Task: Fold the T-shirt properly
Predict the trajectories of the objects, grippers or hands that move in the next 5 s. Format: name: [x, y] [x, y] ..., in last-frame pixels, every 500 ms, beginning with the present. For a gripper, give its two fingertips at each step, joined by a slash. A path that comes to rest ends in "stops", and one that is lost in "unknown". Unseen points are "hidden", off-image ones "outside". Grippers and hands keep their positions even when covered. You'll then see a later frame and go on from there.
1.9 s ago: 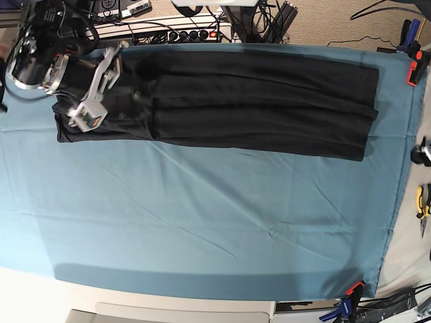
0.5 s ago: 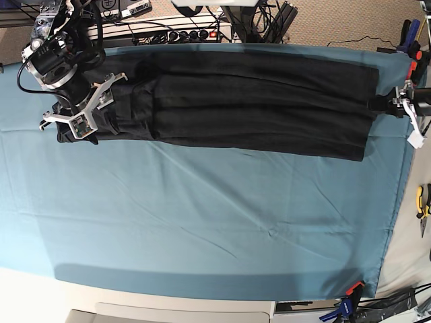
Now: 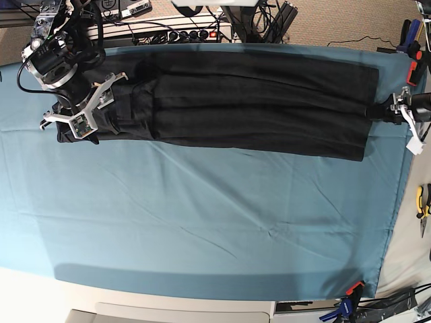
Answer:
black T-shirt: [218, 102] [218, 102] [218, 102] [218, 102] [218, 102] [215, 102] [205, 101] [192, 100] [179, 100] [165, 100] [161, 100]
robot's left gripper: [379, 119]/[370, 119] [364, 122]/[356, 122] [364, 129]/[356, 128] [363, 129]/[356, 129] [360, 128]/[359, 128] [354, 137]/[353, 136] [330, 132]/[328, 131] [296, 131]/[294, 130] [238, 121]/[237, 119] [192, 116]/[190, 114] [181, 122]/[179, 120]
robot's right gripper: [117, 124]/[100, 134] [117, 124]/[100, 134] [117, 124]/[100, 134] [109, 128]/[91, 136] [90, 131]/[71, 134] [46, 122]/[29, 120] [61, 99]/[46, 96] stops

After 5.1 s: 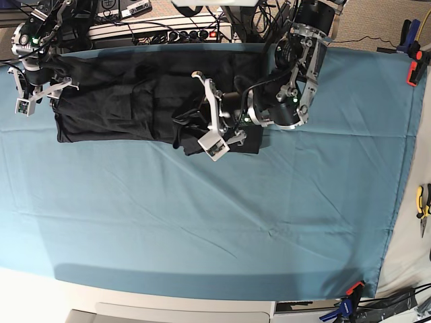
robot's left gripper: [181, 122]/[179, 120] [181, 122]/[179, 120] [183, 126]/[174, 113] [202, 125]/[202, 125] [230, 138]/[230, 138] [232, 130]/[232, 130] [208, 115]/[208, 115] [214, 123]/[214, 123] [225, 126]/[225, 126] [217, 118]/[217, 118] [223, 114]/[223, 114]

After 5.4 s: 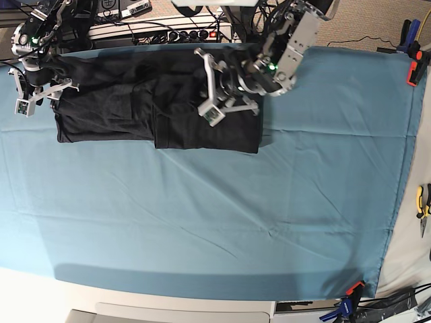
black T-shirt: [160, 100] [160, 100] [160, 100] [160, 100] [160, 100] [160, 100] [160, 100] [160, 100] [161, 100] [167, 100] [177, 100]
robot's left gripper: [202, 94]/[202, 93] [178, 73]/[177, 73] [159, 64]/[159, 64] [168, 67]/[165, 60] [168, 65]/[165, 58] [171, 66]/[167, 58] [171, 66]/[167, 58] [171, 66]/[167, 58] [171, 66]/[167, 58] [174, 76]/[170, 68] [191, 84]/[186, 76]
robot's right gripper: [62, 102]/[47, 98] [62, 102]/[47, 98] [58, 105]/[43, 101] [0, 112]/outside [45, 110]/[41, 101] [58, 112]/[54, 106] [72, 110]/[67, 105] [73, 107]/[67, 102] [72, 101]/[72, 101] [76, 110]/[75, 109] [102, 115]/[101, 115]

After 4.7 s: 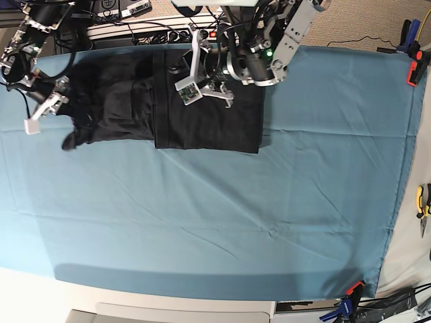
black T-shirt: [169, 100] [182, 100] [192, 101] [201, 101] [205, 100] stops
robot's left gripper: [178, 78]/[173, 70] [207, 91]/[202, 84] [249, 88]/[242, 81] [250, 88]/[243, 81] [277, 100]/[270, 94] [292, 107]/[284, 102] stops
robot's right gripper: [91, 116]/[91, 116] [123, 100]/[121, 101] [166, 108]/[165, 109] [203, 113]/[201, 114] [226, 106]/[224, 107] [227, 104]/[226, 105] [233, 100]/[231, 101] [264, 85]/[257, 93] [194, 128]/[193, 128] [191, 103]/[191, 103] [253, 72]/[253, 73]

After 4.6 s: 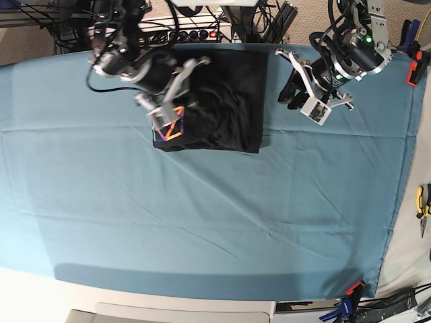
robot's right gripper: [207, 97]/[206, 98] [250, 75]/[249, 75] [224, 75]/[214, 83] [204, 64]/[193, 73] [220, 52]/[211, 60] [217, 69]/[216, 70] [236, 70]/[236, 70] [251, 71]/[250, 72] [256, 60]/[255, 61] [254, 65]/[243, 76] [156, 151]/[135, 155]

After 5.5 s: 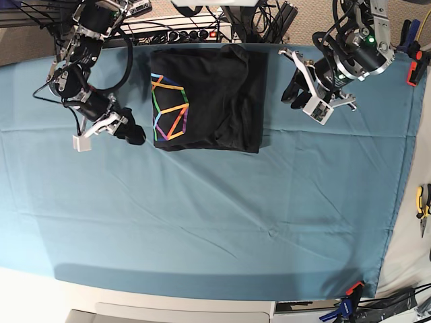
robot's left gripper: [294, 107]/[287, 101] [294, 107]/[287, 101] [295, 107]/[287, 101] [298, 88]/[280, 80] [270, 75]/[251, 68] [258, 59]/[239, 54] [271, 66]/[252, 61] [282, 70]/[262, 66] [284, 70]/[265, 67] [277, 68]/[258, 63] [261, 62]/[259, 61]
robot's right gripper: [146, 136]/[136, 133] [156, 136]/[147, 136] [178, 139]/[167, 141] [173, 139]/[171, 140] stops

